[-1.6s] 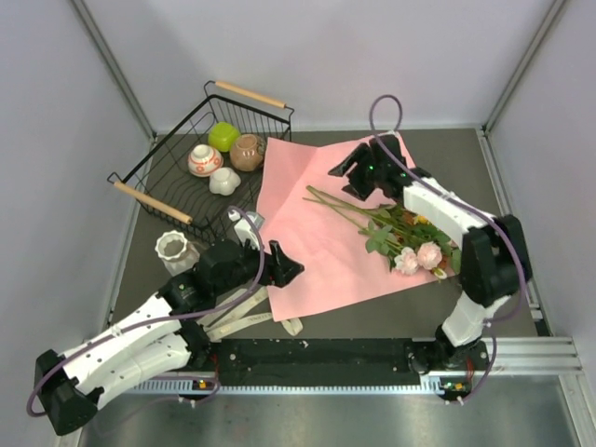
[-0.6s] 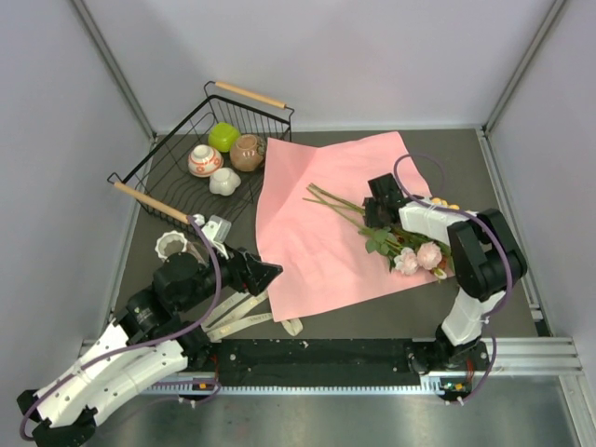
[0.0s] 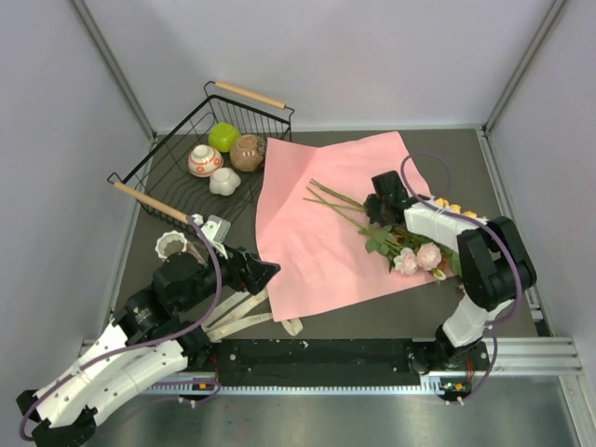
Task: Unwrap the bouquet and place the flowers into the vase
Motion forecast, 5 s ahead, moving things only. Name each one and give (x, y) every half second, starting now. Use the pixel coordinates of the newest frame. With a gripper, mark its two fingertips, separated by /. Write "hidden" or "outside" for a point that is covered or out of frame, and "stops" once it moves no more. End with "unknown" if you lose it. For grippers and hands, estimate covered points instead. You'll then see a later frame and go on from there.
pale pink flower stem: (391, 244) (391, 244) (391, 244) (391, 244) (391, 244) (391, 241) (386, 236) (373, 243) (361, 251) (360, 259) (353, 240)
robot's left gripper: (257, 256)/(279, 266) (255, 256)/(277, 265) (258, 258)/(280, 268) (262, 259)/(283, 270) (261, 259)/(283, 270) (263, 260)/(284, 270) (262, 259)/(284, 270) (263, 253)/(284, 265) (302, 237)/(319, 247) (315, 209)/(330, 208) (323, 193)/(323, 193)
robot's right gripper: (367, 205)/(367, 205) (371, 197)/(371, 199) (341, 187)/(350, 192) (346, 217)/(354, 211) (348, 227)/(352, 223) (353, 225)/(356, 222) (351, 203)/(351, 203) (337, 191)/(337, 191) (334, 212)/(335, 212) (330, 225)/(330, 224) (321, 228)/(328, 221)

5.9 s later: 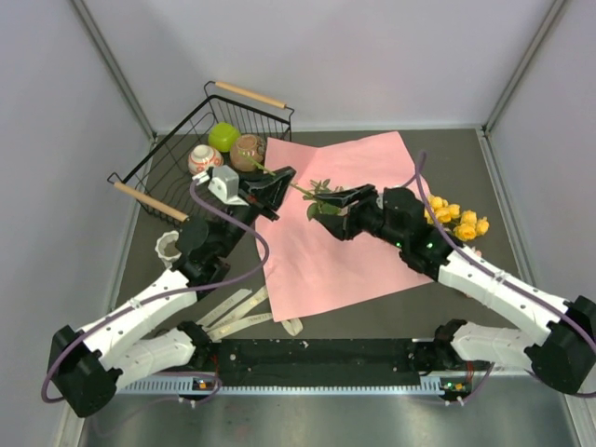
pale pink flower stem: (341, 209) (337, 207) (328, 148) (319, 88) (240, 85) (163, 124) (130, 165) (130, 211) (136, 223) (138, 228) (141, 232)
robot's left gripper: (292, 168)/(292, 168) (288, 176)/(288, 176) (273, 180)/(286, 192) (243, 249)/(255, 278) (130, 252)/(146, 280) (123, 240)/(147, 255) (123, 247)/(147, 259) (124, 249)/(148, 262) (129, 251)/(153, 263) stops
robot's right gripper: (315, 197)/(314, 214) (295, 184)/(294, 195) (292, 184)/(292, 185) (295, 135)/(296, 135) (214, 143)/(214, 142) (148, 181)/(148, 179) (137, 204)/(137, 203) (151, 237)/(151, 236) (160, 246)/(160, 243) (165, 252)/(166, 249) (165, 262)/(171, 237)

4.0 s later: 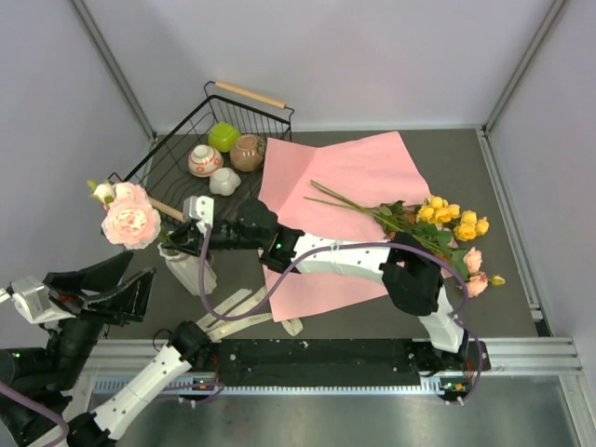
pale pink flower stem: (136, 223) (139, 228) (141, 233) (142, 237) (137, 239) (132, 241) stops
robot's left gripper: (129, 251)/(153, 263) (131, 251)/(154, 263) (134, 251)/(157, 263) (141, 247)/(164, 264) (226, 216)/(247, 235) (298, 198)/(314, 211) (292, 207)/(307, 226) (289, 224)/(300, 249) (286, 230)/(297, 256) stops
robot's right gripper: (161, 246)/(161, 244) (165, 252)/(166, 248) (165, 262)/(173, 236) (172, 243)/(188, 214) (287, 226)/(312, 221) (343, 213)/(362, 209) (373, 216)/(378, 212) (368, 219)/(372, 215) (367, 213)/(372, 209) (372, 215)/(374, 213) (376, 204)/(376, 204)

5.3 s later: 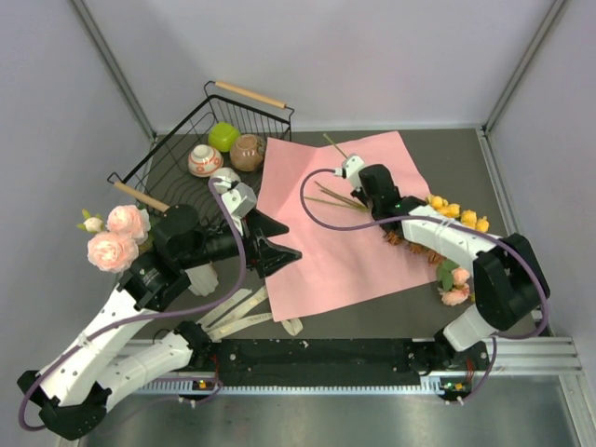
peach flower stem: (424, 247) (424, 167) (415, 125) (410, 177) (396, 217) (388, 228) (388, 231) (392, 220) (347, 178) (255, 119) (161, 59)
robot's left gripper: (288, 229)/(301, 253) (287, 228)/(300, 252) (308, 232)/(317, 248) (312, 224)/(315, 227) (337, 223)/(334, 215) (373, 249)/(371, 235) (382, 244)/(382, 236) (386, 240)/(385, 236) (382, 224)/(382, 224) (357, 173)/(357, 173) (202, 133)/(202, 133)
robot's right gripper: (379, 192)/(380, 192) (388, 138)/(388, 138) (374, 104)/(374, 103) (376, 186)/(376, 185) (364, 236)/(364, 235) (359, 251)/(360, 250) (358, 256)/(358, 255) (360, 258)/(360, 258) (363, 269)/(362, 255) (364, 260)/(384, 221) (351, 235)/(379, 212)

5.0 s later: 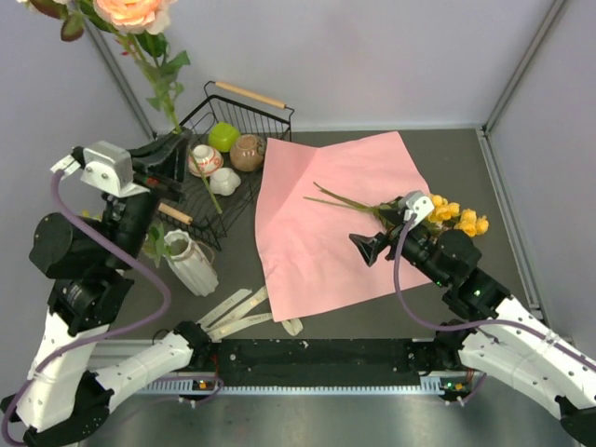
peach flower stem: (151, 54) (166, 70) (144, 74) (123, 79) (159, 112) (169, 137) (178, 153) (188, 163) (195, 165) stops
robot's left gripper: (189, 128)/(189, 128) (174, 146)/(174, 146) (154, 131)/(154, 131) (153, 153)/(153, 153) (177, 191)/(177, 191) (183, 205)/(183, 205) (164, 211)/(186, 213) (142, 195)/(180, 205) (251, 184)/(270, 216) (297, 214)/(306, 241) (300, 229)/(306, 256)
robot's right gripper: (351, 233)/(378, 210) (350, 234)/(378, 212) (348, 235)/(375, 213) (346, 237)/(372, 214) (345, 239)/(370, 217) (344, 242)/(368, 221) (342, 243)/(367, 222) (345, 239)/(372, 224) (369, 223)/(398, 233) (368, 200)/(380, 222) (368, 202)/(369, 210)

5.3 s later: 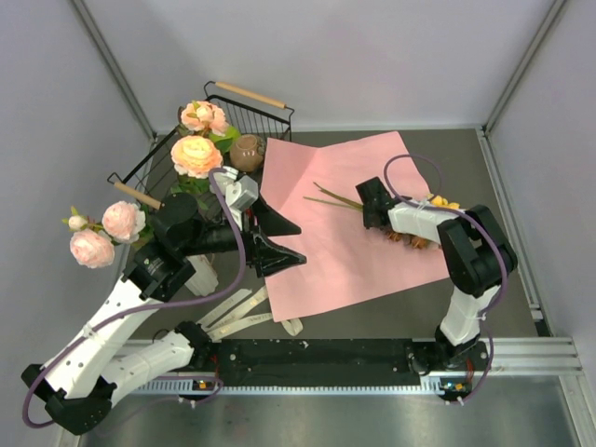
yellow flower stem: (421, 215) (421, 209) (417, 200) stops
robot's left gripper: (301, 230)/(305, 258) (303, 231)/(308, 258) (316, 230)/(325, 245) (334, 235)/(344, 244) (362, 213)/(364, 216) (370, 216)/(372, 220) (374, 218)/(376, 222) (377, 223)/(380, 229) (375, 227)/(380, 234) (379, 199)/(387, 212) (377, 212)/(384, 224)
robot's right gripper: (369, 207)/(369, 214) (373, 209)/(373, 212) (376, 208)/(377, 210) (368, 206)/(375, 221) (388, 226)/(399, 245) (402, 234)/(413, 252) (406, 233)/(416, 251) (405, 238)/(414, 256) stops

